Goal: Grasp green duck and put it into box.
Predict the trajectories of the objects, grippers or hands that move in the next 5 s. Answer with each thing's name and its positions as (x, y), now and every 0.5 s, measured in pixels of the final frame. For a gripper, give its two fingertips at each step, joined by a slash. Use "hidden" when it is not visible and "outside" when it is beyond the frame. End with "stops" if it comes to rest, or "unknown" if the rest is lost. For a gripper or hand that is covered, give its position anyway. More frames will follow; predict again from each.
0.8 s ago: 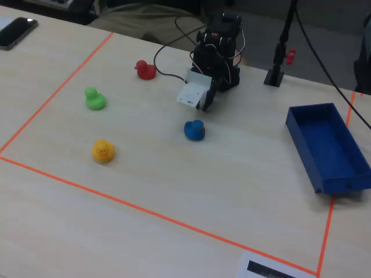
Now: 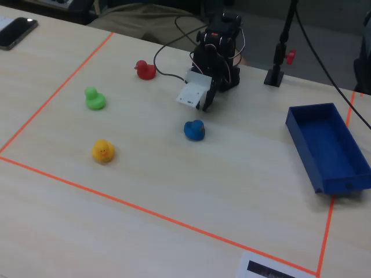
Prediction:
green rubber duck: (95, 99) (95, 99) (95, 99) (95, 99) (95, 99) (95, 99) (95, 99) (95, 97) (114, 88) (174, 79) (280, 91)
gripper: (199, 110)/(201, 110) (199, 110)/(201, 110) (199, 110)/(201, 110) (199, 109)/(200, 110) (149, 91)/(156, 97) (75, 68)/(80, 86) (74, 86)/(77, 105) (76, 90)/(79, 109) (69, 80)/(68, 82) (170, 96)/(170, 97) (286, 106)/(289, 107)

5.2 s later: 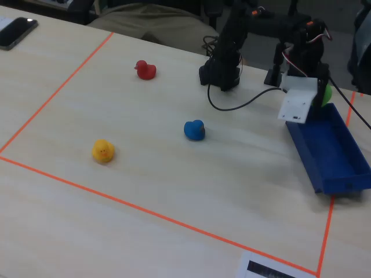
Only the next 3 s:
green rubber duck: (322, 95) hidden hidden (318, 132) stops
gripper: (306, 116)/(308, 116) (321, 135)/(324, 135) (312, 130)/(347, 136) (236, 93)/(236, 93) (200, 106)/(200, 106) (204, 111)/(205, 111) unknown

